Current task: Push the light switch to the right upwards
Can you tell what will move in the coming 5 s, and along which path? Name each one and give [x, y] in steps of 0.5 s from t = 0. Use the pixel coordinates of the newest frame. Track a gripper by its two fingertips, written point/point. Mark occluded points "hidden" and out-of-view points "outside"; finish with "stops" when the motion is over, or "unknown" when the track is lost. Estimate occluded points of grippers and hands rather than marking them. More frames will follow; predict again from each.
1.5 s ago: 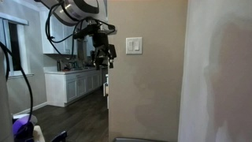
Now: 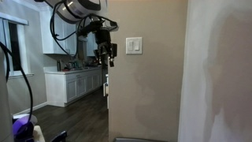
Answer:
black robot gripper: [100, 65]/[112, 66] [106, 63]/[114, 65] [112, 62]/[116, 63] [117, 60]/[119, 60] [123, 54]/[125, 54] [130, 48]/[131, 48] [131, 46]/[132, 46] [131, 45]/[132, 45] [131, 43]/[133, 43] [129, 43]/[130, 43] [129, 44]/[130, 44]

